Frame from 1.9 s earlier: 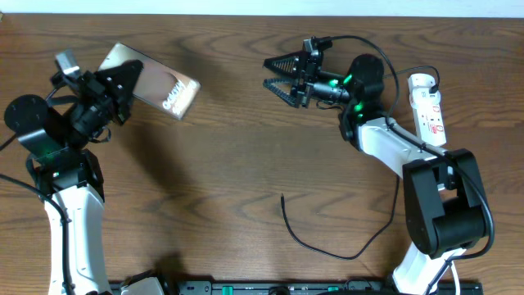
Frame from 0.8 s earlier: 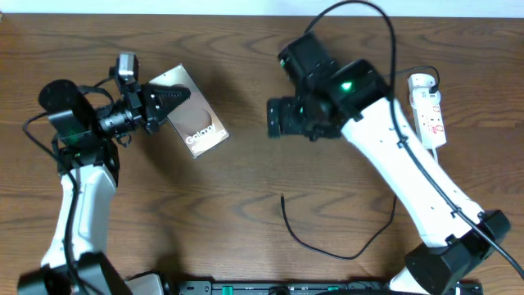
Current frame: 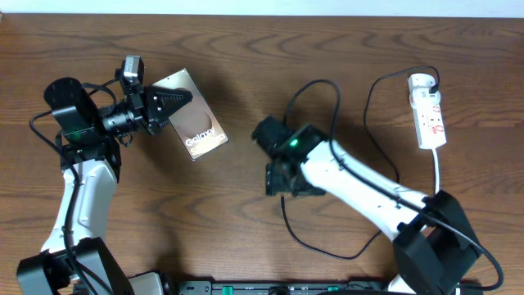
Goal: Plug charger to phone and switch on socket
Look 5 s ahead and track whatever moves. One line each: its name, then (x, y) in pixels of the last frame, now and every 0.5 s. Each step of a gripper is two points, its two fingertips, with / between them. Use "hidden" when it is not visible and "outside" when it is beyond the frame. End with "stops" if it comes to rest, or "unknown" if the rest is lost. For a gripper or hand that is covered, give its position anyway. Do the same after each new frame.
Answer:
Galaxy smartphone: (190, 113) (185, 112) (158, 109) stops
robot's left gripper: (190, 96)/(189, 95) (184, 95)/(184, 94) (156, 92)/(155, 91) stops
robot's right gripper: (278, 186)/(311, 187) (286, 209)/(310, 211) (280, 212)/(304, 213) (279, 212)/(299, 212) (280, 214)/(297, 214) (289, 214)/(295, 214) (296, 220)/(298, 220) (292, 223)/(302, 223) (289, 212)/(298, 212) (294, 216)/(297, 216) (297, 220)/(297, 220)

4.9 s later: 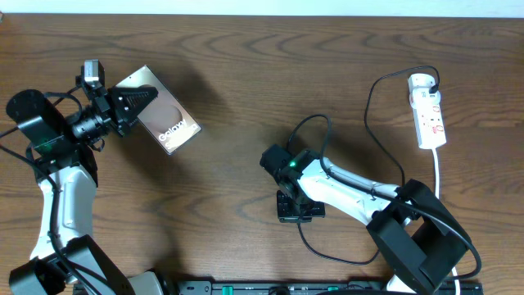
Galaxy smartphone: (158, 109) (158, 109) (158, 109) (165, 108) (182, 108) (182, 106) (177, 105) stops
black charger cable: (403, 176) (403, 175) (384, 170) (374, 166) (368, 165) (357, 162) (349, 161) (349, 165) (344, 169) stops
robot's left gripper: (155, 92)/(155, 91) (155, 92)/(155, 91) (155, 92)/(155, 91) (160, 92)/(160, 91) (186, 91)/(186, 90) (186, 90)/(186, 89) (174, 86)/(174, 86) (174, 85)/(174, 85) (174, 85)/(174, 85) (175, 85)/(175, 85) (182, 86)/(182, 86)
robot's right gripper: (297, 220)/(297, 220) (298, 220)/(298, 220) (259, 163)/(259, 163) (250, 165)/(250, 165) (244, 165)/(244, 165) (230, 165)/(230, 165) (228, 156)/(228, 156) (224, 157)/(224, 157) (216, 164)/(216, 164) stops

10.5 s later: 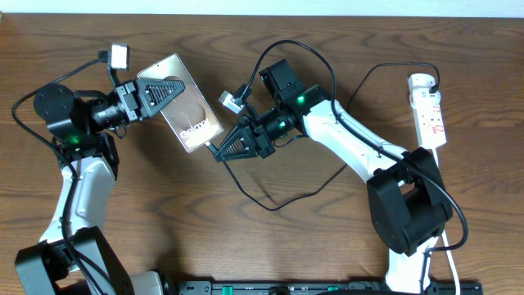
Galaxy smartphone: (180, 102) (179, 100) (179, 98) (180, 96) (184, 101) (166, 101) (124, 104) (146, 134) (163, 162) (168, 181) (169, 187)
black charger cable: (343, 168) (343, 167) (342, 167) (342, 166) (342, 166) (337, 164) (319, 158) (330, 170) (342, 181) (348, 185) (348, 185)
robot's left gripper: (182, 85)/(182, 85) (181, 84)/(181, 84) (183, 81)/(183, 81) (182, 79)/(182, 79) (185, 82)/(185, 82) (170, 83)/(170, 83) (121, 87)/(121, 86) (139, 113)/(139, 112) (159, 150)/(159, 149) (157, 176)/(157, 175) (159, 179)/(159, 178)
robot's right gripper: (217, 157)/(217, 157) (216, 154)/(216, 154) (214, 150)/(214, 150) (213, 148)/(213, 148) (214, 149)/(211, 145) (218, 154)/(208, 140) (218, 133)/(227, 128) (282, 107)/(314, 113) (322, 105)/(364, 107) (327, 108)/(370, 110) (327, 108)/(370, 110)

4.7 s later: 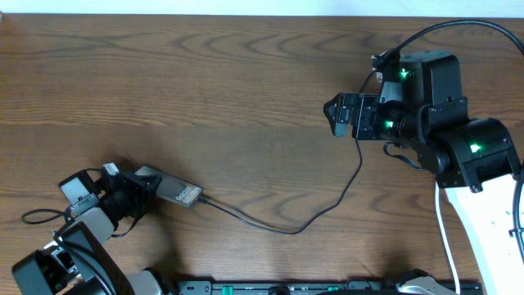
robot's left gripper: (158, 178)/(158, 177) (159, 181)/(160, 179) (160, 185)/(161, 175) (163, 192)/(165, 171) (162, 198)/(164, 172) (155, 203)/(159, 174) (148, 209)/(154, 179) (138, 214)/(146, 183) (113, 184)/(122, 152) (125, 128)/(153, 100) (154, 122)/(190, 102)
robot's right gripper: (327, 108)/(371, 110) (328, 108)/(370, 111) (328, 108)/(370, 111) (328, 108)/(370, 111) (328, 108)/(370, 111) (328, 109)/(370, 111) (328, 109)/(370, 111) (328, 109)/(370, 111) (329, 110)/(372, 112) (340, 115)/(387, 119) (373, 113)/(424, 121)

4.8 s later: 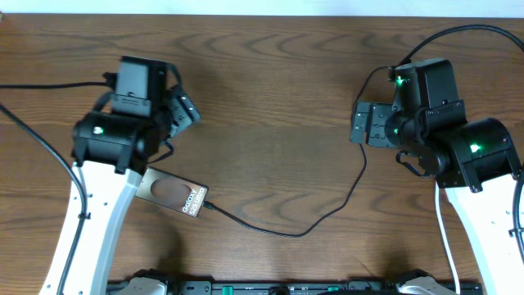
robot's right gripper: (355, 117)/(405, 121) (429, 102)/(479, 121) (441, 109)/(473, 127) (448, 84)/(481, 95) (436, 86)/(467, 92) (419, 93)/(448, 99) (417, 93)/(446, 101) (410, 93)/(439, 100) (410, 96)/(438, 104) stops

